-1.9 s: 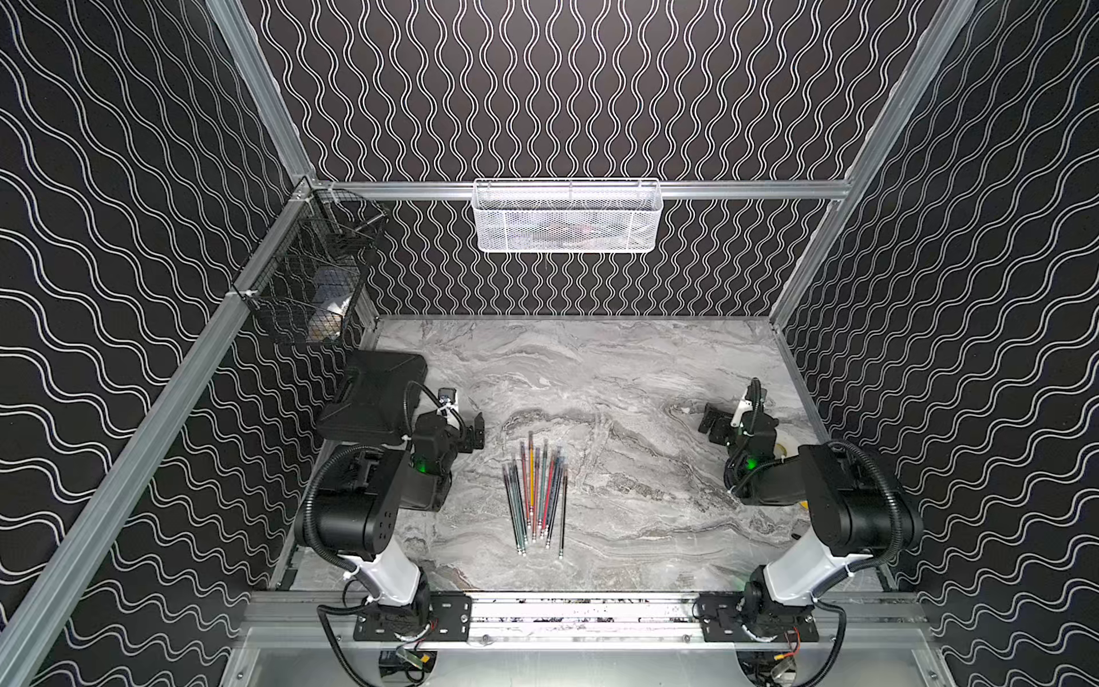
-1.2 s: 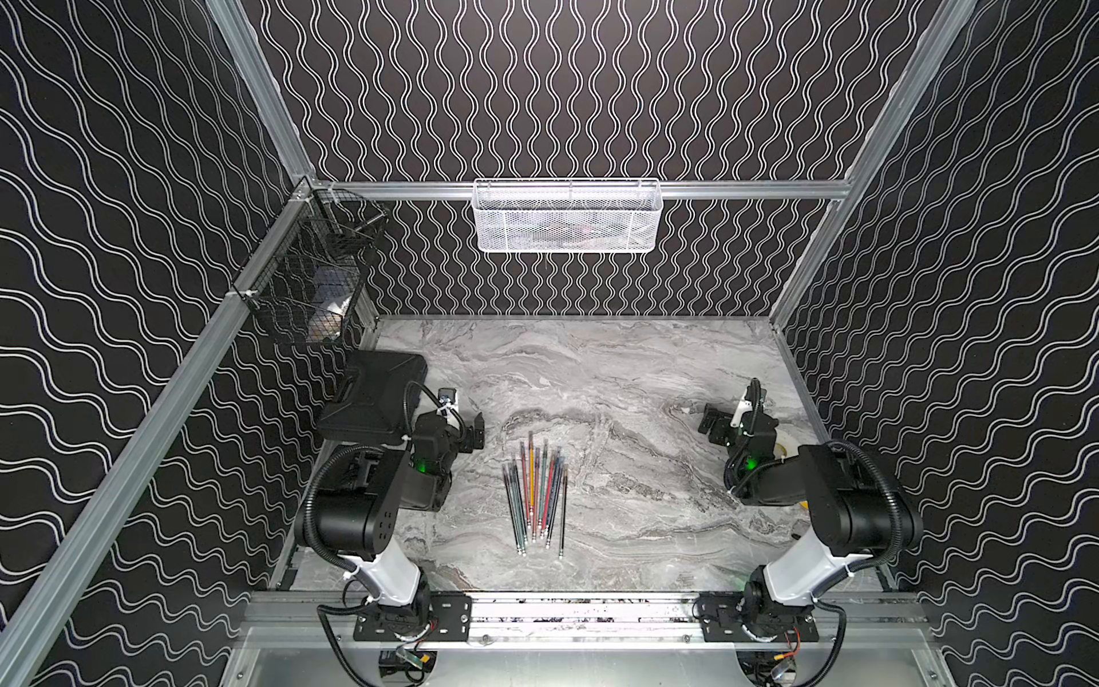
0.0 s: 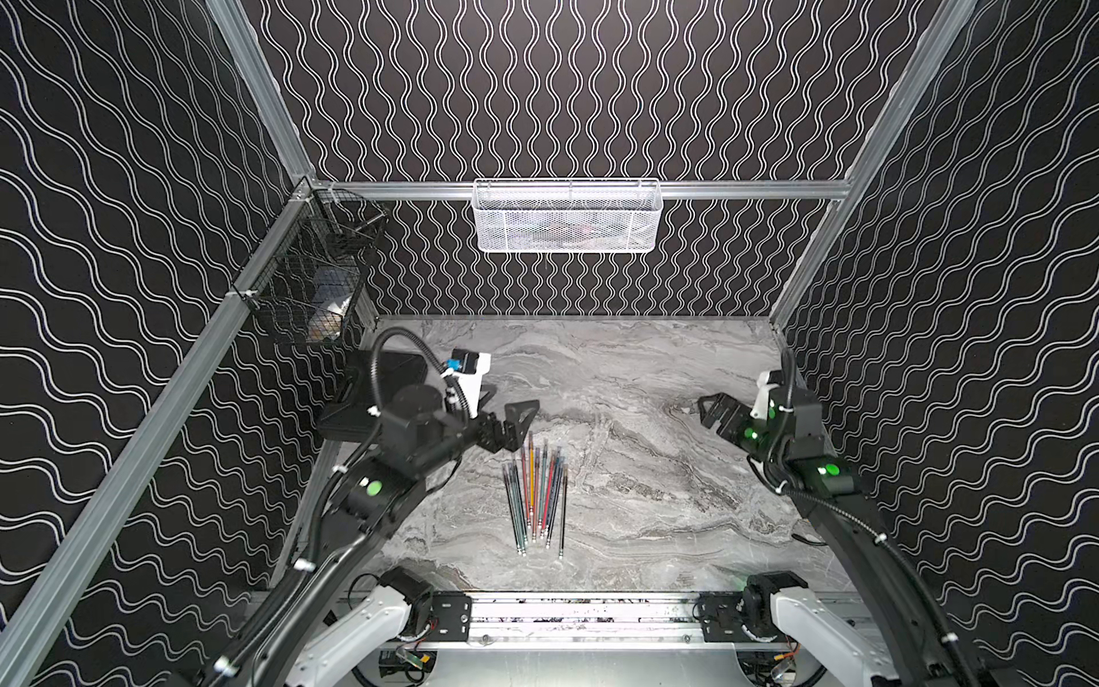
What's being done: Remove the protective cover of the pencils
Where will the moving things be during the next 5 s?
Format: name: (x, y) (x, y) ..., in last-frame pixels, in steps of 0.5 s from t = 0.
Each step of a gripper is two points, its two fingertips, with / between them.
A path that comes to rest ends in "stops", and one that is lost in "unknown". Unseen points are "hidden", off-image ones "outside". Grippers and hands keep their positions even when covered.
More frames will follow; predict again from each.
black pencil: (563, 515) (563, 515) (563, 515) (563, 515) (563, 515) (563, 515) (567, 517) (584, 516) (602, 512) (624, 498) (646, 484)
translucent pencil cap: (567, 479) (567, 479) (567, 479) (567, 479) hidden hidden hidden hidden hidden hidden (654, 447)
robot's left gripper: (499, 387)/(539, 402) (495, 444)/(532, 450) (485, 459)/(521, 473) (472, 453)/(510, 463) (470, 453)/(508, 463) (470, 452)/(507, 461) (470, 452)/(507, 461) (469, 452)/(507, 461) (472, 453)/(509, 461) (545, 479)/(573, 493) (616, 515)/(640, 533)
robot's right gripper: (702, 399)/(738, 420) (628, 411)/(663, 428) (567, 460)/(601, 461) (561, 469)/(595, 467) (568, 472)/(587, 471) (560, 471)/(578, 470) (567, 475)/(581, 474) (573, 478)/(582, 478) (610, 468)/(612, 468) (659, 444)/(661, 444) (656, 437)/(657, 438)

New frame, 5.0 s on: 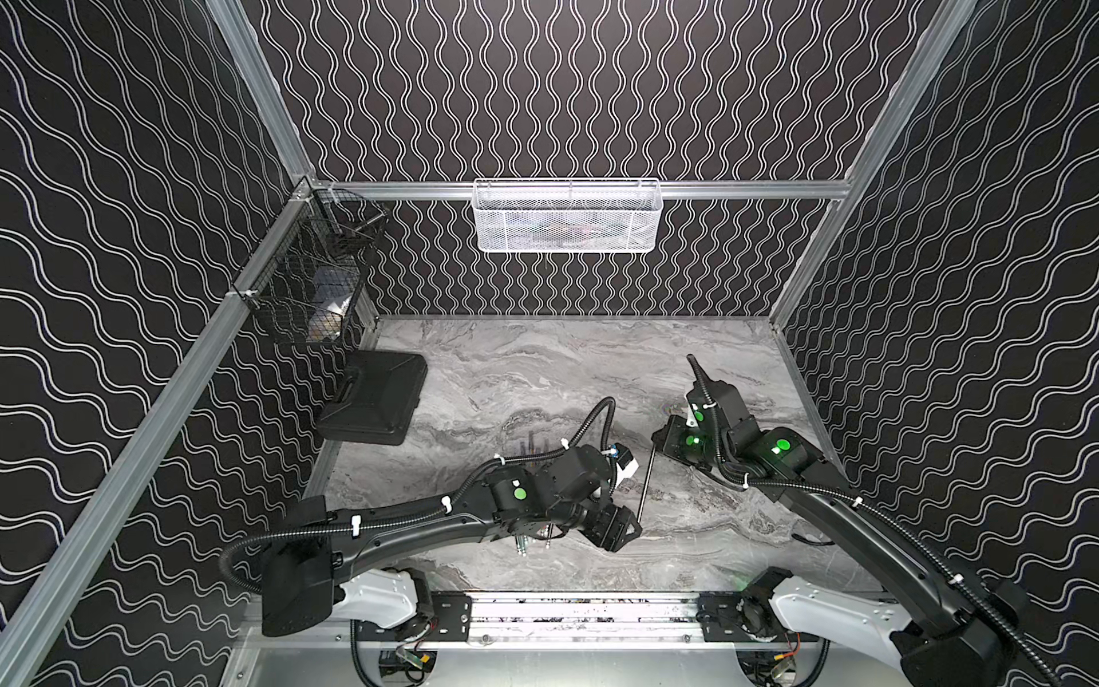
black pencil: (646, 484) (642, 486) (639, 486) (639, 484) (592, 499) (579, 507) (580, 505) (587, 489) (592, 488) (590, 482) (586, 481)
translucent pencil cap: (654, 447) (656, 450) (658, 450) (661, 450) (618, 476) (606, 488) (606, 481) (618, 471) (623, 471) (620, 463) (614, 461)
robot's left gripper: (616, 515)/(640, 533) (631, 503)/(652, 515) (639, 509)/(642, 511) (635, 507)/(638, 508) (565, 520)/(567, 522) (564, 527)/(566, 529) (573, 527)/(575, 529) (574, 505)/(576, 507) (578, 508)/(579, 511) (575, 500)/(576, 502) (576, 499)/(578, 501)
robot's right gripper: (656, 437)/(657, 438) (656, 446)/(658, 447) (657, 448)/(658, 449) (664, 440)/(679, 451) (647, 484)/(655, 489) (615, 481)/(619, 487) (597, 474)/(601, 479) (623, 473)/(630, 478) (626, 481)/(634, 485) (627, 467)/(632, 473) (615, 458)/(618, 462)

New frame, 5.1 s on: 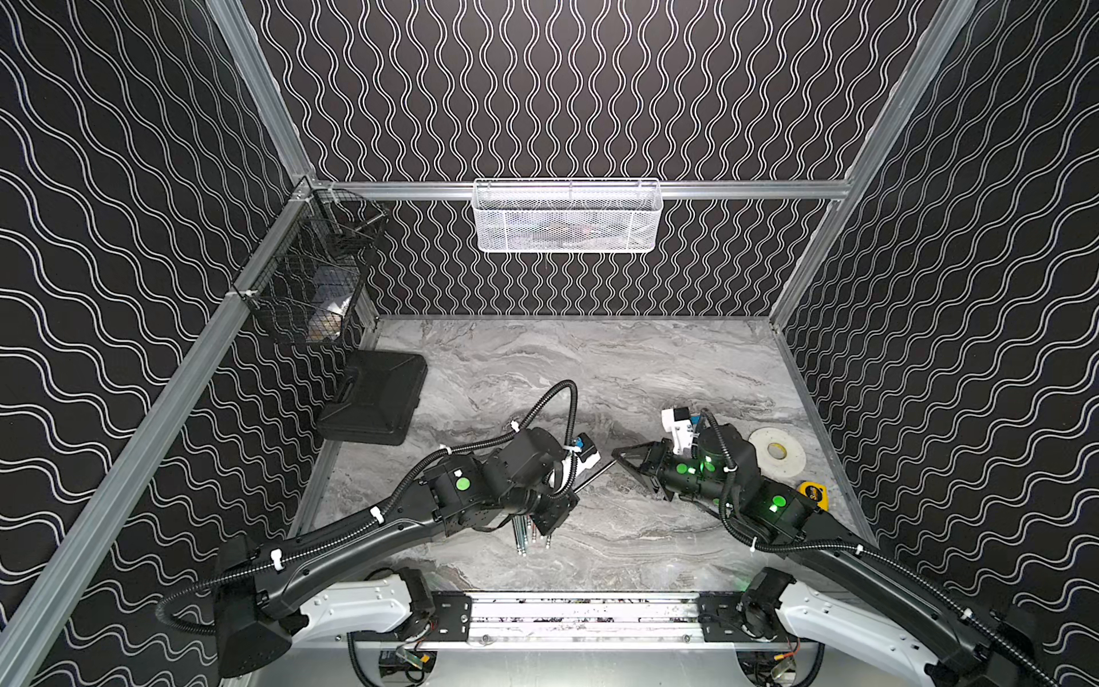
black pencil: (586, 481) (582, 483) (583, 483) (585, 483) (588, 483) (597, 477) (600, 480) (594, 474) (610, 472) (611, 468) (606, 464)
translucent pencil cap: (613, 460) (610, 459) (610, 459) (613, 459) (617, 459) (626, 453) (647, 438) (654, 437) (669, 459) (678, 467) (685, 471)
robot's left gripper: (576, 499)/(577, 501) (571, 493)/(582, 508) (575, 497)/(576, 499) (577, 499)/(578, 501) (576, 499)/(578, 500) (585, 494)/(586, 496) (583, 500)/(584, 502) (578, 496)/(579, 498) (604, 485)/(606, 486) (615, 472)/(616, 472) (608, 468)/(610, 469)
robot's right gripper: (614, 455)/(616, 457) (610, 454)/(611, 455) (608, 455)/(609, 456) (608, 450)/(614, 457) (614, 451)/(616, 453) (627, 446)/(628, 447) (648, 430)/(650, 432) (654, 431)/(656, 433) (667, 450)/(670, 452) (684, 471)/(688, 474) (686, 470)/(692, 474)

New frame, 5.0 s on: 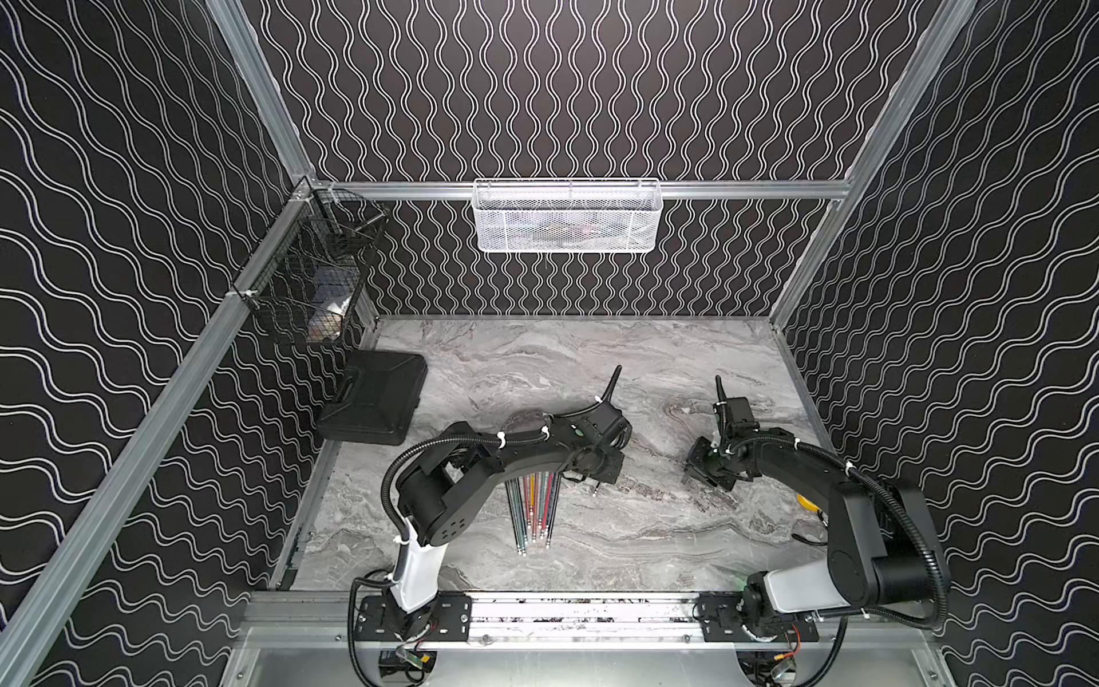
black pencil: (606, 464) (600, 457) (592, 452) (584, 450) stops
robot's left gripper: (608, 468)/(610, 469) (605, 465)/(606, 465) (596, 460)/(598, 460) (584, 454)/(586, 454) (580, 453)/(588, 453) (574, 442)/(584, 443) (541, 488)/(549, 491) (552, 518)/(561, 521) stops

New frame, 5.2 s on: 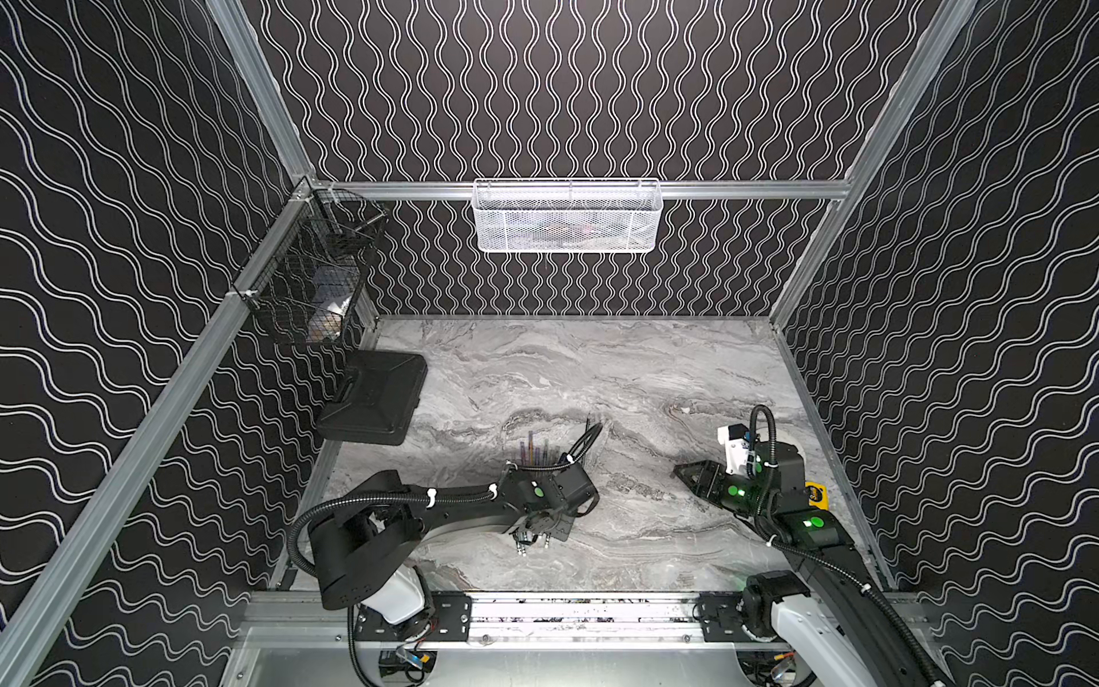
black pencil: (584, 450) (584, 450) (584, 450) (640, 438) (660, 429) (672, 428) (657, 432) (637, 432) (626, 428) (626, 436) (630, 453)
grey pencil with silver end: hidden hidden hidden hidden (579, 467) (590, 502) (603, 502) (615, 495) stops
robot's left gripper: (549, 513)/(559, 517) (551, 514)/(561, 519) (554, 520)/(559, 522) (555, 518)/(557, 519) (570, 494)/(572, 495) (556, 493)/(557, 494) (546, 500)/(548, 502) (541, 508)/(547, 511) (539, 508)/(545, 511) (541, 513)/(547, 515) (549, 515)/(555, 518)
robot's right gripper: (675, 469)/(684, 474) (675, 469)/(684, 474) (675, 469)/(684, 474) (675, 469)/(684, 474) (665, 416)/(679, 424) (657, 418)/(676, 424) (648, 422)/(657, 424) (635, 424)/(639, 426) (628, 423)/(629, 424) (640, 427)/(640, 428) (638, 441)/(640, 442)

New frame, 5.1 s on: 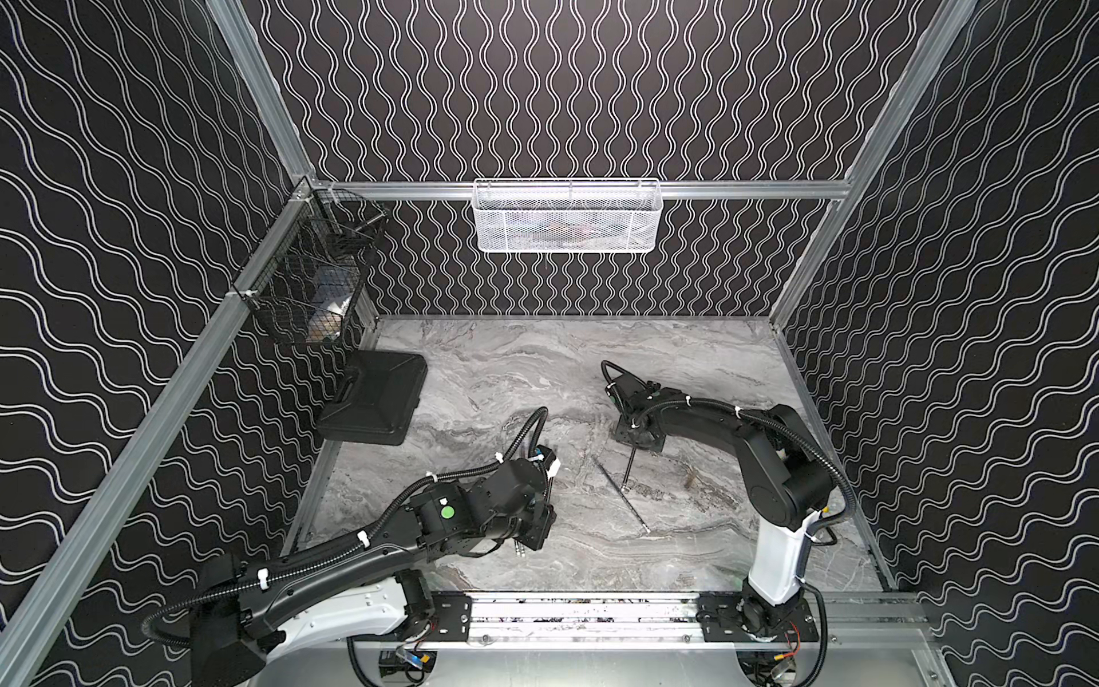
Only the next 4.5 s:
translucent pencil cap: (689, 479) (689, 479) (689, 479) (689, 479) (688, 478) (679, 471) (667, 473) (663, 474) (662, 470) (670, 443)
robot's left gripper: (549, 515)/(556, 518) (552, 514)/(559, 518) (568, 515)/(581, 522) stops
robot's right gripper: (636, 442)/(638, 442) (629, 441)/(643, 445) (699, 474)/(709, 480) (690, 477)/(698, 482) (689, 477)/(696, 481) (683, 456)/(687, 458) (672, 459)/(687, 466) (654, 467)/(668, 473) (664, 476)/(665, 476) (671, 442)/(672, 443)

